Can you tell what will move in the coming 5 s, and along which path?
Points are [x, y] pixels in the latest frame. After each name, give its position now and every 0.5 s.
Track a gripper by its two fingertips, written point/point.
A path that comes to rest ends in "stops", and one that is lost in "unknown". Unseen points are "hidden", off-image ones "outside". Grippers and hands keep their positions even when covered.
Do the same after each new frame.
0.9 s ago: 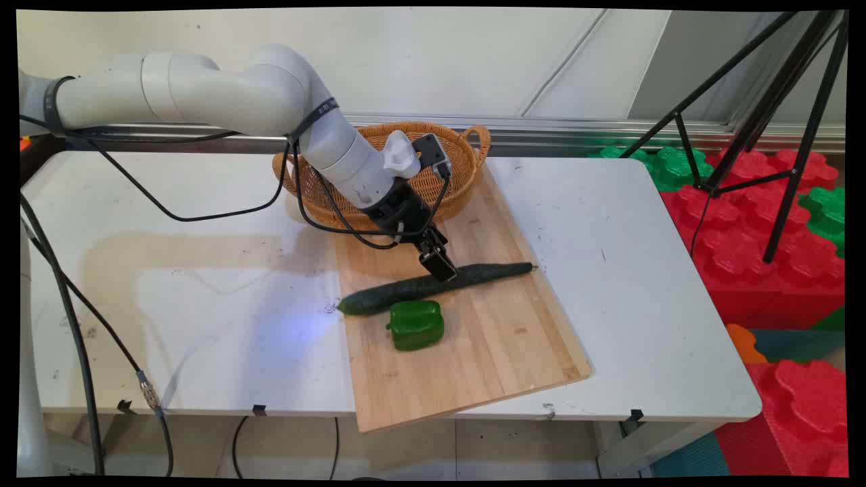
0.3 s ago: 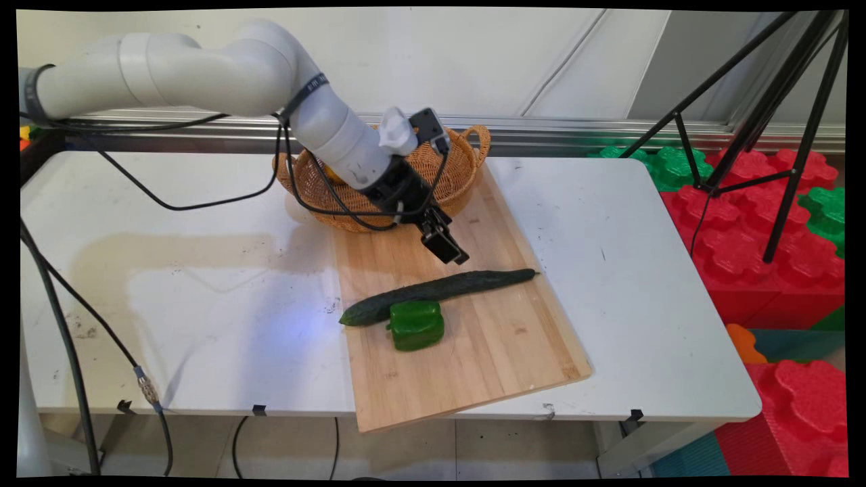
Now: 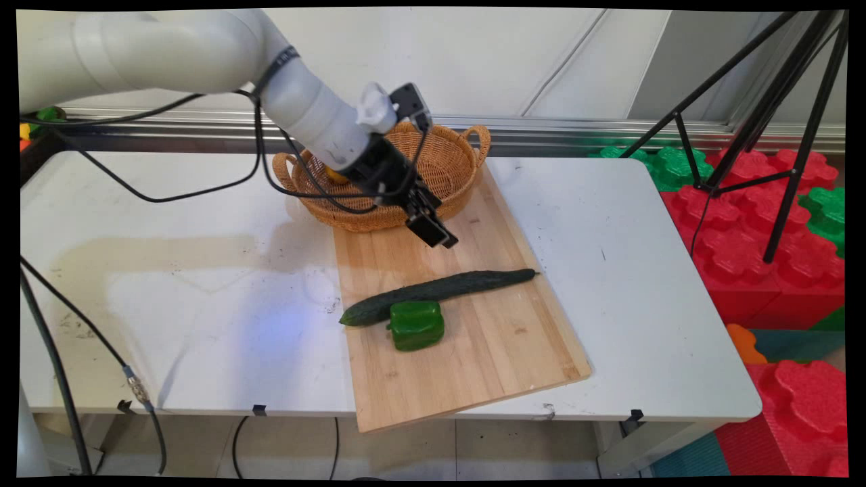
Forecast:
black robot gripper: [451, 243]/[440, 204] [420, 217]/[410, 178] [387, 196]/[379, 156] [346, 172]/[338, 134] [325, 158]/[317, 121] [321, 155]/[310, 119] [325, 161]/[315, 128] [337, 170]/[326, 138] [343, 175]/[333, 144] [349, 177]/[339, 150] [353, 174]/[345, 153]

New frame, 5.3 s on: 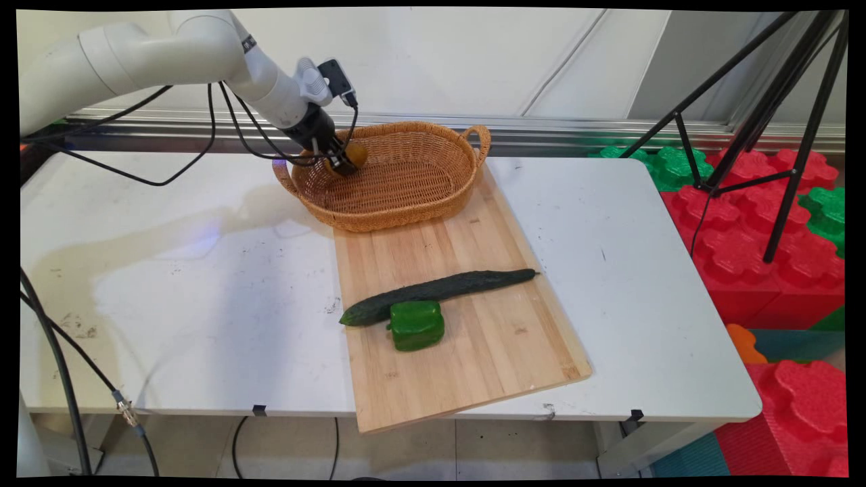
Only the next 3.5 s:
yellow-brown potato: [348, 160] [350, 145] [357, 129] [379, 127] [408, 149] [438, 183] [453, 215] [465, 241]
black robot gripper: [352, 172]/[344, 152] [354, 158]/[345, 137] [359, 142]/[350, 119] [378, 140]/[372, 114] [407, 162]/[400, 134] [437, 196]/[430, 168] [454, 227]/[447, 201] [467, 252]/[460, 227]

